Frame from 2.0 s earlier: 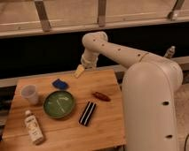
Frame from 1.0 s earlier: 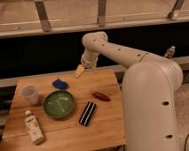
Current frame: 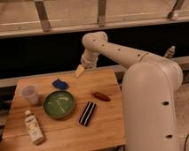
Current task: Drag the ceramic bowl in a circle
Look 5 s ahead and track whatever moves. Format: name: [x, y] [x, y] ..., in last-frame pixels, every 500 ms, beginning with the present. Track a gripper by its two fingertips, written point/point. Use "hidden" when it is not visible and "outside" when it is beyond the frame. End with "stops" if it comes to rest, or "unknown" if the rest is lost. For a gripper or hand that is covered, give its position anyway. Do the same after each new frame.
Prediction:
green ceramic bowl: [59, 105] [59, 105] [59, 105] [59, 105] [59, 105] [59, 105] [59, 105] [59, 105] [62, 105] [74, 102] [67, 101]
robot's right gripper: [78, 78]/[91, 70] [75, 85]/[89, 76] [73, 93]/[87, 85] [68, 98]/[82, 90] [65, 102]/[79, 93] [65, 102]/[78, 94] [65, 104]/[77, 96] [68, 102]/[72, 100] [74, 101]/[75, 100] [84, 97]/[85, 96] [77, 94]/[78, 93]

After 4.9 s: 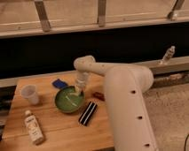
green ceramic bowl: [70, 100] [58, 106] [55, 116] [66, 110] [72, 99] [65, 100] [58, 112] [63, 115] [63, 108] [60, 104] [51, 117]
robot's right gripper: [80, 94]/[81, 94] [67, 98]/[68, 97] [66, 106]/[66, 106] [76, 103]/[77, 103] [81, 93]/[82, 93] [74, 92]/[75, 92] [67, 101]/[68, 101] [74, 105]/[74, 104] [77, 95]/[78, 95] [69, 93]/[69, 92] [58, 105]/[58, 104]

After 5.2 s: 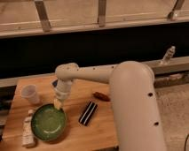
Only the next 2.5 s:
green ceramic bowl: [49, 123] [57, 119] [61, 111] [65, 103] [65, 105] [64, 109]
robot's right gripper: [58, 109]/[59, 108] [65, 107]/[66, 107] [75, 94]/[75, 94] [74, 91]/[74, 90] [68, 101]/[73, 95] [67, 102]/[73, 97]

